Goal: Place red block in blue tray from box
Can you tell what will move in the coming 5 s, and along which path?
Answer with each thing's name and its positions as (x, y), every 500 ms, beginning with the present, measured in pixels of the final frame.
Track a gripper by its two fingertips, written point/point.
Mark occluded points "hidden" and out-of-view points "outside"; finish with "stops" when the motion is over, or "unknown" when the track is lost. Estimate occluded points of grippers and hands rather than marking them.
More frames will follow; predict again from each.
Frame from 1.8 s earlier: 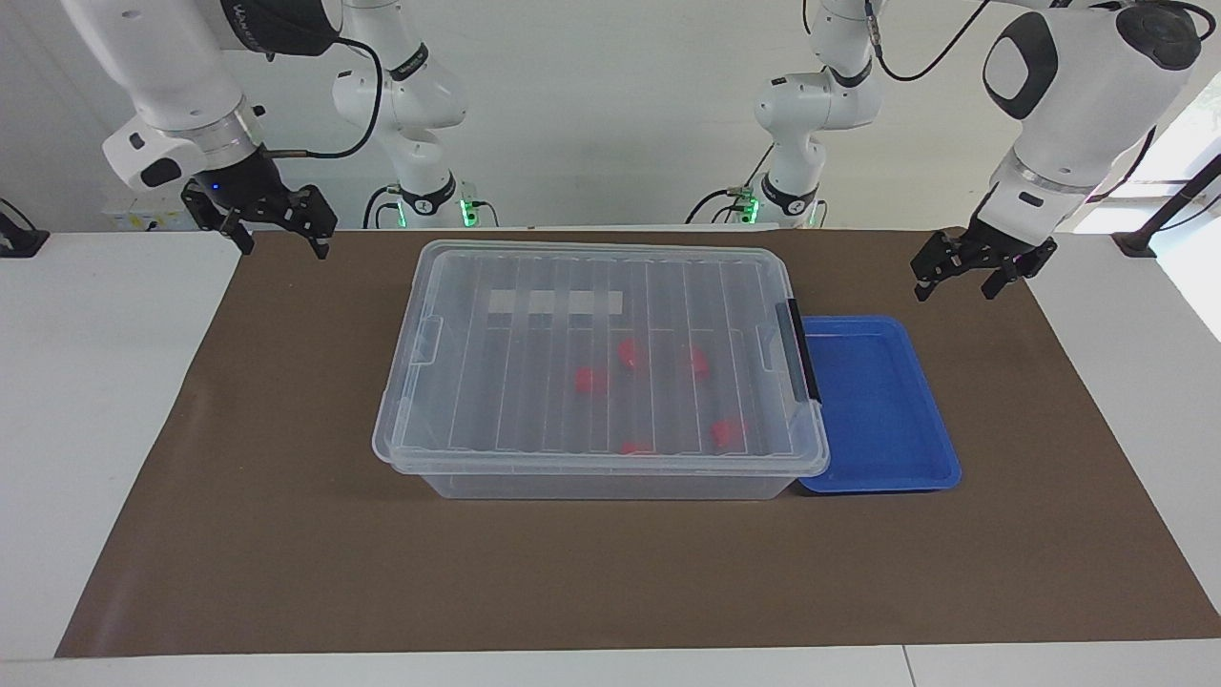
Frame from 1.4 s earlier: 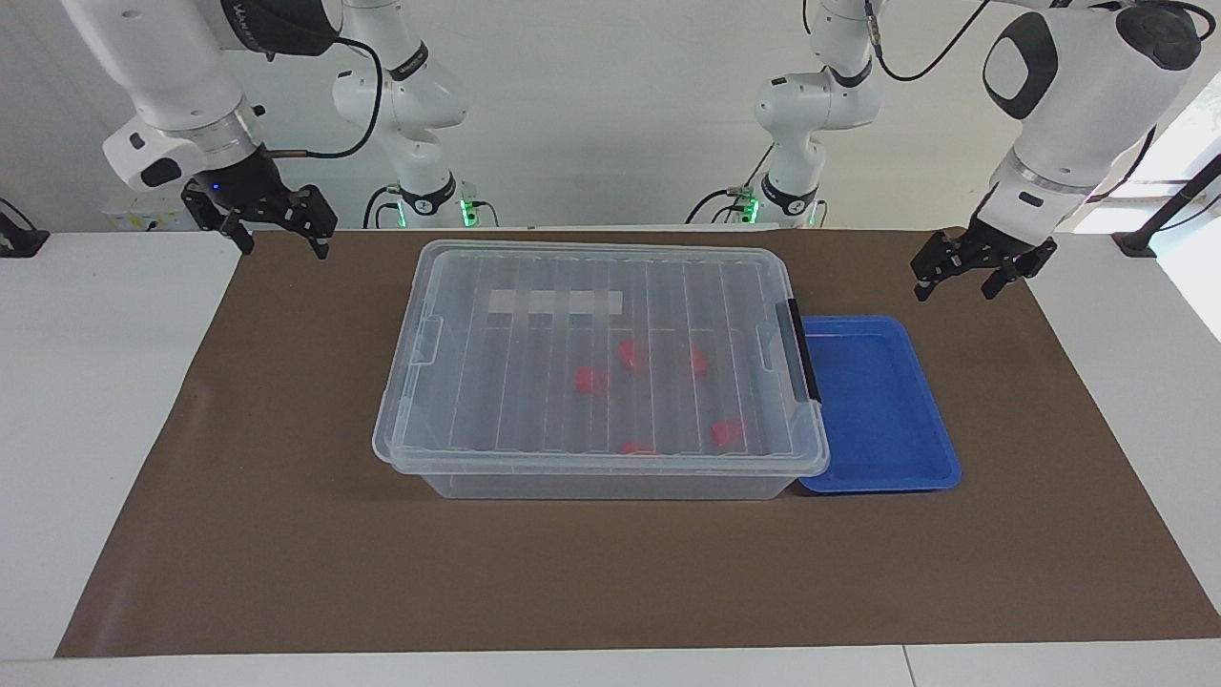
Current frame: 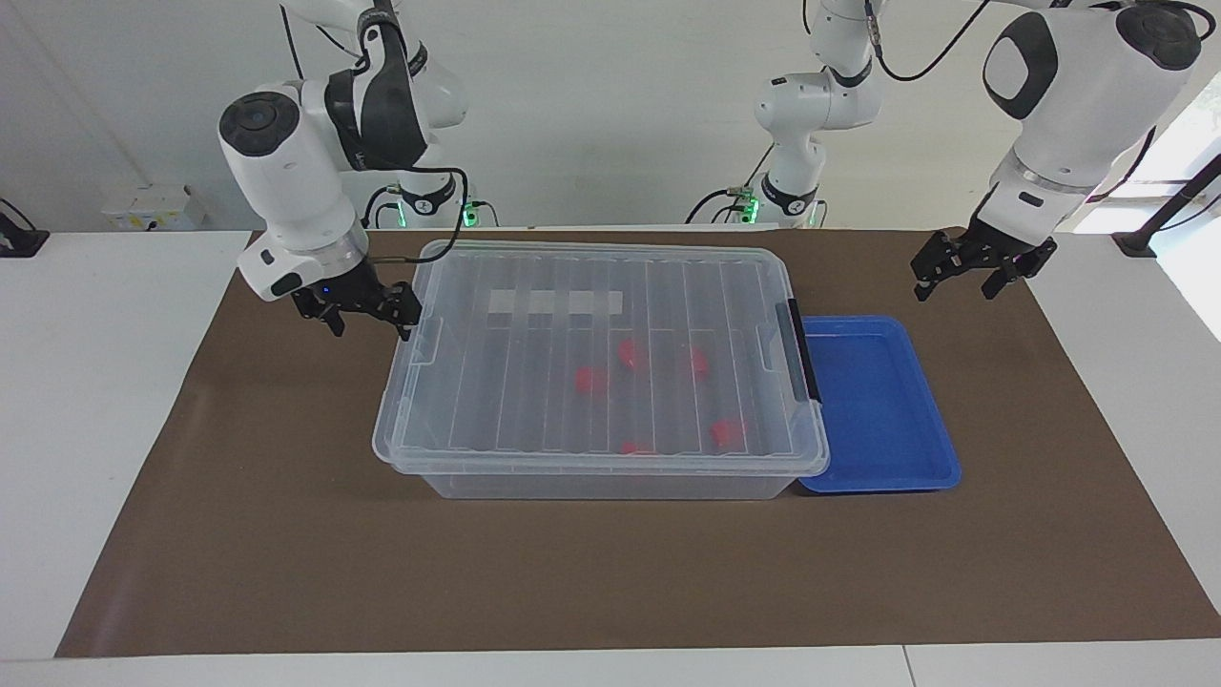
clear plastic box lid: (603, 351) (603, 351) (602, 351) (580, 350) (554, 349) (521, 348) (504, 347) (474, 344) (456, 343) stops
robot's left gripper: (927, 295)/(990, 291) (927, 295)/(990, 291) (927, 295)/(990, 291) (927, 295)/(990, 291) (927, 295)/(990, 291) (927, 295)/(990, 291) (907, 295)/(970, 294) (804, 312)/(863, 305) (716, 330)/(768, 320) (683, 356)/(729, 345) (677, 371)/(719, 360)
robot's right gripper: (342, 330)/(403, 334) (358, 343)/(418, 346) (361, 345)/(420, 347) (338, 349)/(398, 347) (306, 352)/(367, 347) (268, 353)/(330, 346) (245, 352)/(307, 343) (223, 351)/(286, 340) (205, 349)/(269, 337) (201, 349)/(265, 335) (195, 348)/(259, 334)

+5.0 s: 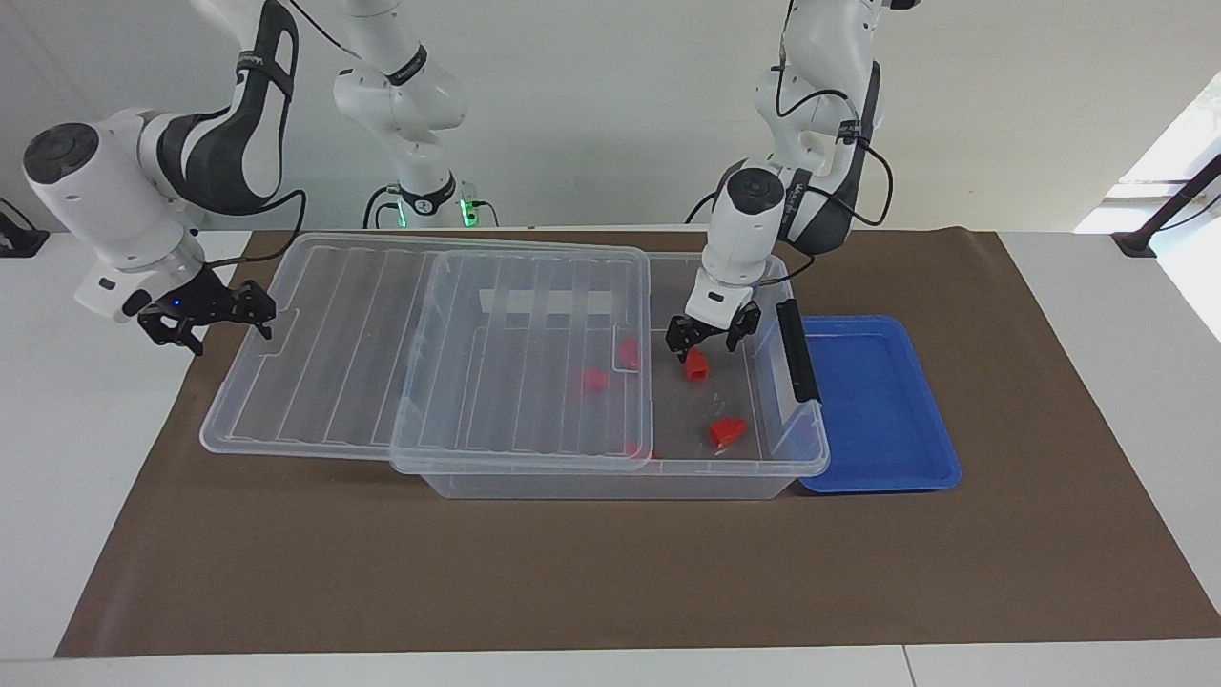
clear plastic box lid: (448, 343) (443, 343) (445, 343) (445, 343) (445, 343) (445, 343) (445, 343) (457, 345) (478, 345) (511, 347) (531, 349)
red block: (696, 365) (698, 360) (713, 330) (760, 299) (842, 315) (883, 347) (863, 391) stops
robot's left gripper: (675, 372)/(717, 361) (683, 373)/(699, 368) (699, 335)/(716, 330) (750, 290)/(769, 285) (848, 300)/(867, 297) (871, 356)/(890, 354) (849, 398)/(867, 396) (841, 400)/(876, 398) (869, 360)/(924, 357) (916, 303)/(979, 299) (942, 274)/(1005, 268)
robot's right gripper: (195, 348)/(259, 334) (193, 347)/(257, 334) (191, 342)/(258, 328) (221, 305)/(292, 295) (191, 299)/(265, 294) (168, 329)/(213, 325) (215, 338)/(216, 338) (251, 343)/(252, 343) (273, 345)/(274, 345) (304, 348)/(304, 348) (323, 354)/(324, 354)

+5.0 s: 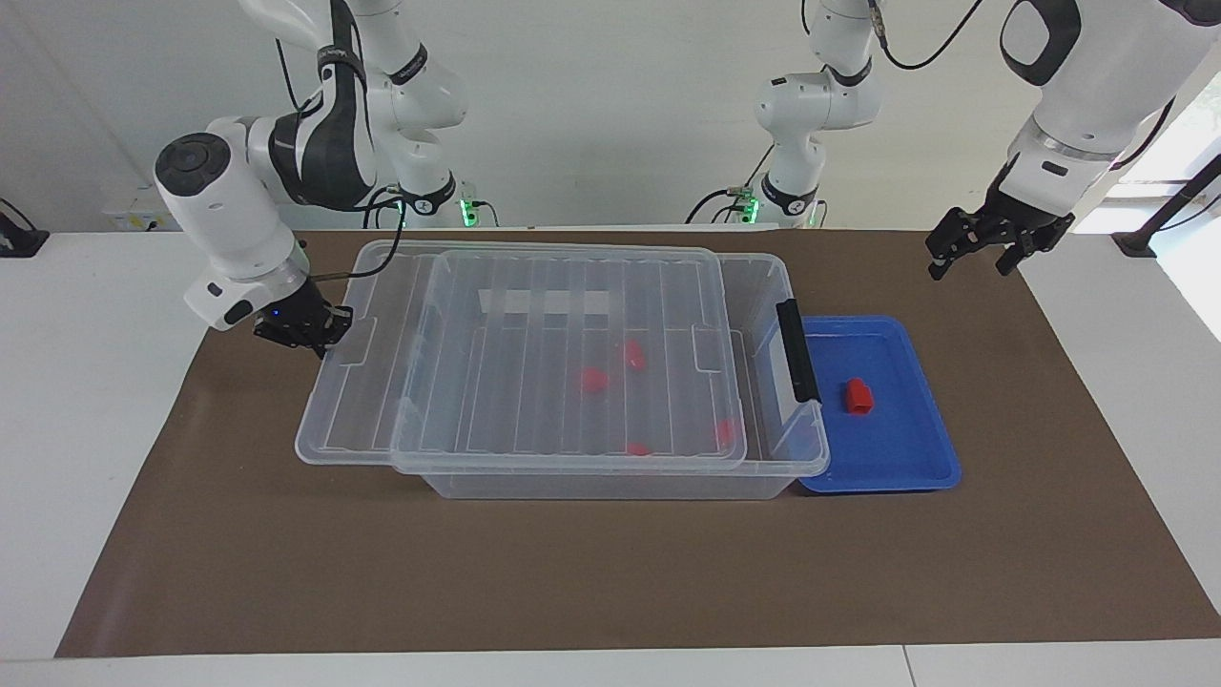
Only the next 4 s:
clear plastic box lid: (532, 349) (556, 349) (576, 349) (585, 350) (598, 351) stops
robot's right gripper: (324, 354)/(326, 354) (350, 356)/(353, 356) (369, 355)/(372, 355) (373, 354)/(376, 354) (387, 353)/(390, 353) (391, 353)/(397, 353) (352, 339)/(381, 338) (263, 270)/(333, 270) (244, 252)/(315, 252)

